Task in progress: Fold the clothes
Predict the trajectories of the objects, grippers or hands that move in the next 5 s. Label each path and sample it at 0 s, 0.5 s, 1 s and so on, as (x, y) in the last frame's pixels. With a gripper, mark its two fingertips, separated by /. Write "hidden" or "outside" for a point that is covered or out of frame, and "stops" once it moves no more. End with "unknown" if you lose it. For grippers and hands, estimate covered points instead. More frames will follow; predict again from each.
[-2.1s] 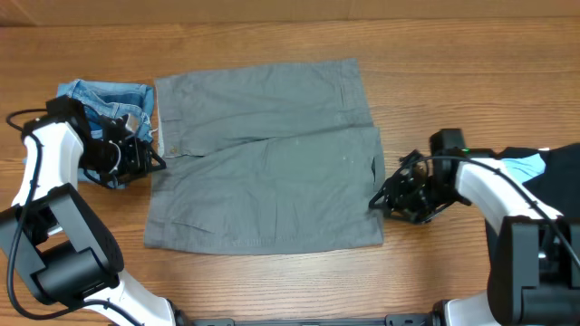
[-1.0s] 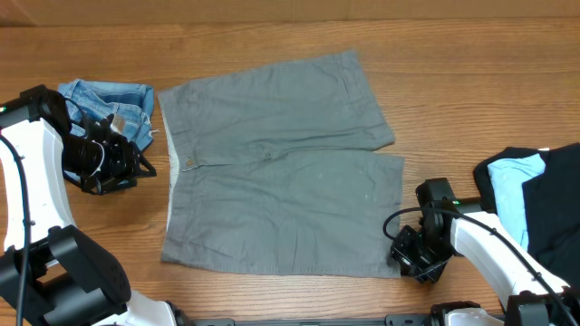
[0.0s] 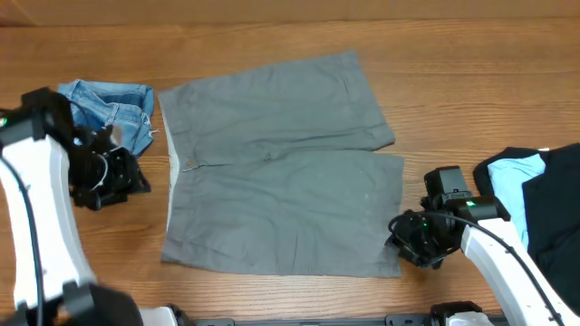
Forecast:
robot's left gripper: (129, 199)/(149, 189) (154, 232)/(172, 221) (151, 234)/(180, 215) (155, 256)/(186, 229) (169, 253)/(177, 246) (173, 250)/(177, 247) (170, 249)/(177, 244) (156, 239)/(173, 226) (159, 241)/(175, 228) (170, 260)/(189, 243) (162, 264)/(182, 247)
robot's right gripper: (387, 245)/(398, 253) (387, 275)/(387, 275) (377, 254)/(391, 267) (376, 254)/(391, 268) (376, 255)/(391, 269) (378, 260)/(399, 280) (386, 277)/(388, 279) (388, 247)/(388, 247) (382, 235)/(382, 235) stops

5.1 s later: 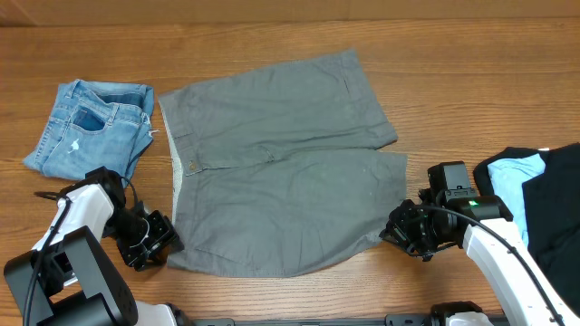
grey shorts: (277, 169) (277, 169) (277, 169) (277, 169) (277, 169) (277, 169) (276, 168) (274, 166) (276, 161) (280, 153) (285, 146)
robot's left gripper: (163, 264)/(182, 247) (163, 265)/(184, 247) (139, 241)/(165, 221) (150, 256)/(181, 223) (172, 275)/(192, 248) (170, 265)/(182, 248) (176, 261)/(176, 261) (151, 232)/(151, 231) (152, 250)/(153, 248) (146, 214)/(148, 213) (150, 159)/(151, 158)
robot's right gripper: (382, 237)/(382, 237) (382, 237)/(382, 237) (382, 238)/(383, 238) (383, 240)/(383, 240) (383, 240)/(383, 240) (383, 240)/(383, 240) (387, 238)/(387, 238) (411, 219)/(411, 219) (434, 188)/(434, 188) (405, 123)/(405, 123) (378, 82)/(379, 82)

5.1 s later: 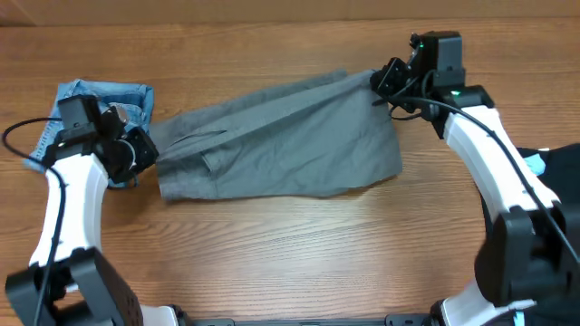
grey shorts: (285, 144) (284, 142) (283, 141) (283, 141) (282, 142) (279, 143) (276, 144) (291, 151) (306, 157) (305, 158) (301, 161)
robot's left gripper: (151, 153)/(153, 152) (130, 143)/(136, 139) (134, 147)/(154, 134) (156, 120)/(170, 111) (168, 113)/(170, 112) (141, 134)/(153, 127) (162, 124)/(166, 123) (197, 147)/(203, 146) (216, 167)/(221, 166) (218, 198)/(221, 198) (208, 197)/(208, 197)
robot's right gripper: (374, 79)/(374, 79) (365, 63)/(386, 78) (362, 118)/(386, 131) (359, 133)/(377, 142) (359, 134)/(376, 142) (359, 134)/(377, 143) (372, 140)/(378, 142) (390, 187)/(390, 187) (408, 188)/(416, 193) (378, 193)/(387, 198) (412, 221)/(416, 224)

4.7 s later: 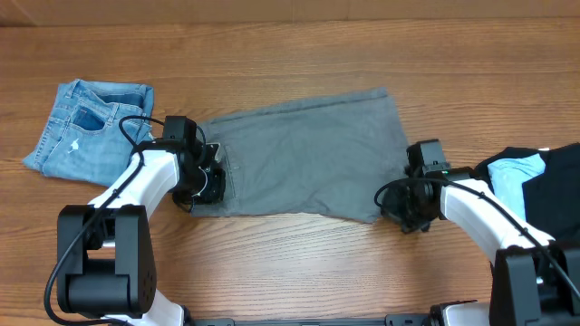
grey shorts: (304, 158) (299, 162) (296, 163) (308, 174) (308, 174) (305, 174) (310, 173) (314, 172) stops
robot's left gripper: (217, 198)/(219, 198) (203, 197)/(208, 196) (210, 187)/(216, 186) (235, 153)/(241, 154) (233, 144)/(234, 144) (231, 142)/(236, 142) (234, 143)/(240, 143) (234, 130)/(250, 130) (165, 159)/(195, 147) (162, 177)/(195, 164) (193, 169)/(215, 159)
robot's right gripper: (387, 216)/(388, 217) (407, 199)/(430, 213) (406, 212)/(409, 214) (421, 233)/(425, 235) (409, 173)/(415, 177) (322, 141)/(324, 141) (400, 132)/(400, 133) (389, 164)/(393, 168) (335, 187)/(344, 190) (337, 204)/(338, 204) (337, 204)/(338, 204)

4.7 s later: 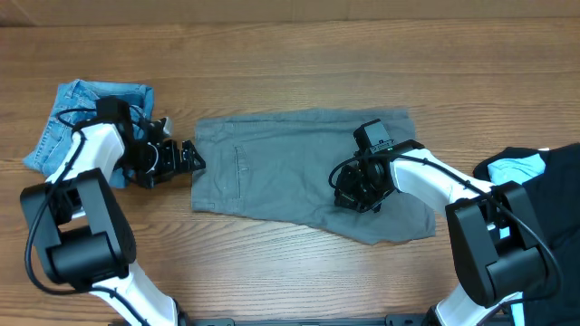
grey shorts: (315, 172) (315, 172) (315, 173) (315, 173) (298, 177) (257, 177) (267, 186) (274, 189) stops
robot's left gripper: (172, 177)/(204, 165) (209, 165)/(226, 158) (205, 169)/(211, 166) (210, 165)/(229, 161) (214, 177)/(214, 177) (175, 126)/(176, 126) (268, 150)/(269, 150) (278, 174)/(302, 176) (237, 139)/(255, 138) (227, 185)/(249, 186) (220, 218)/(242, 220)
robot's right gripper: (337, 204)/(338, 204) (337, 204)/(338, 204) (337, 204)/(338, 204) (337, 204)/(338, 205) (345, 219)/(345, 219) (374, 184)/(374, 184) (389, 184)/(390, 184) (396, 186)/(397, 187) (351, 171)/(363, 174) (316, 205)/(328, 205) (313, 215)/(330, 215)

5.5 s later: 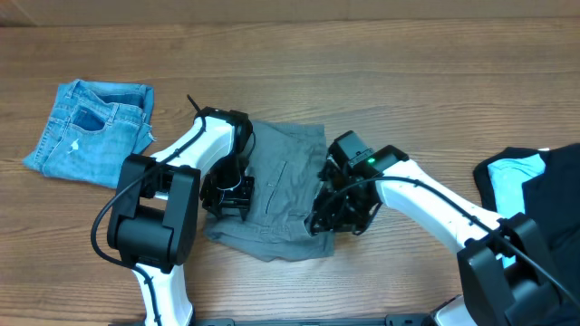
grey shorts: (275, 192) (281, 193) (290, 194) (290, 194) (290, 194) (293, 190) (295, 188) (295, 188) (296, 188) stops
robot's left gripper: (221, 217)/(243, 218) (220, 217)/(243, 219) (216, 220)/(239, 222) (223, 170)/(244, 172) (249, 145)/(254, 146) (200, 151)/(213, 152) (213, 185)/(234, 180) (219, 195)/(234, 192) (253, 212)/(260, 212) (261, 181)/(266, 181) (225, 150)/(234, 148)
robot's right gripper: (313, 230)/(330, 230) (303, 219)/(320, 218) (333, 236)/(348, 236) (342, 168)/(363, 170) (328, 158)/(330, 158) (355, 165)/(371, 169) (338, 202)/(356, 205) (329, 189)/(343, 189) (324, 143)/(334, 143) (350, 185)/(350, 185) (342, 160)/(350, 162)

